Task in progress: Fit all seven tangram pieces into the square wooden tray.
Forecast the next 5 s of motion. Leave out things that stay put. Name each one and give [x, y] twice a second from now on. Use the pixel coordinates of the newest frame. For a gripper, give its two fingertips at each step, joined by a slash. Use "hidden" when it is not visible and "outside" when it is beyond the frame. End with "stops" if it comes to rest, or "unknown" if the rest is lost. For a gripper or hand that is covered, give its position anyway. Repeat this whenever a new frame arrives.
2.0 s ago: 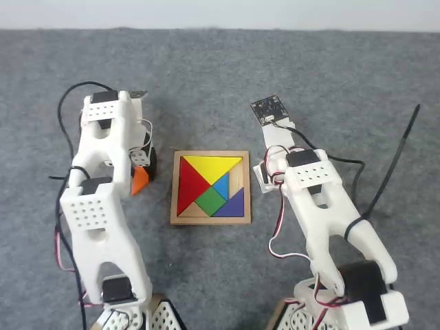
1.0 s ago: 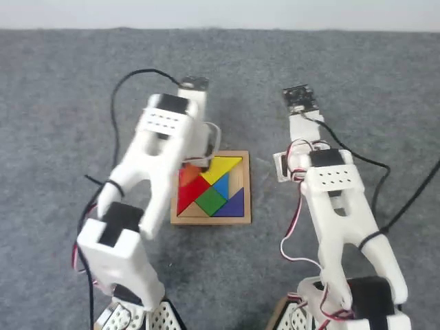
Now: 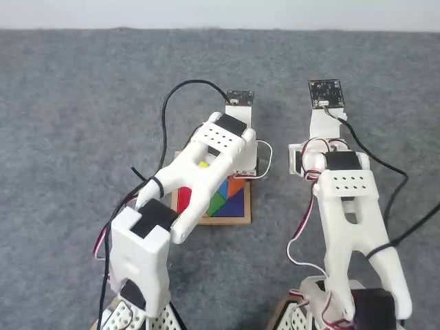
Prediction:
left gripper: [228, 173]/[246, 174] [228, 173]/[248, 174] [227, 172]/[248, 174] [226, 169]/[243, 170] [224, 165]/[238, 166] [227, 166]/[238, 167] [228, 169]/[238, 171] [234, 172]/[244, 173] [236, 172]/[245, 174] [224, 177]/[234, 179] [169, 182]/[178, 184]
right gripper: [311, 166]/[323, 165] [311, 166]/[323, 165] [311, 166]/[323, 165] [311, 166]/[323, 165] [311, 166]/[323, 165] [311, 166]/[323, 165] [311, 166]/[323, 165] [311, 166]/[323, 165] [311, 166]/[323, 165] [311, 166]/[323, 165] [303, 171]/[316, 170]

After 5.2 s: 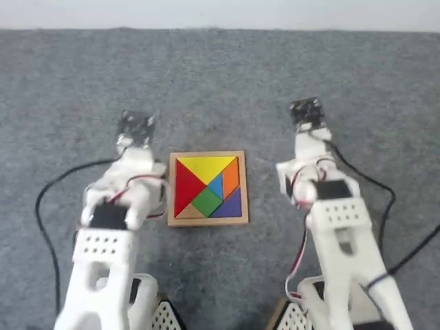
left gripper: [136, 183]/[146, 184] [123, 195]/[132, 195] [112, 207]/[121, 207] [114, 220]/[123, 220] stops
right gripper: [298, 175]/[311, 173] [287, 173]/[299, 169] [278, 178]/[289, 174] [281, 211]/[292, 207] [281, 216]/[293, 212] [282, 221]/[293, 217] [283, 225]/[294, 221] stops

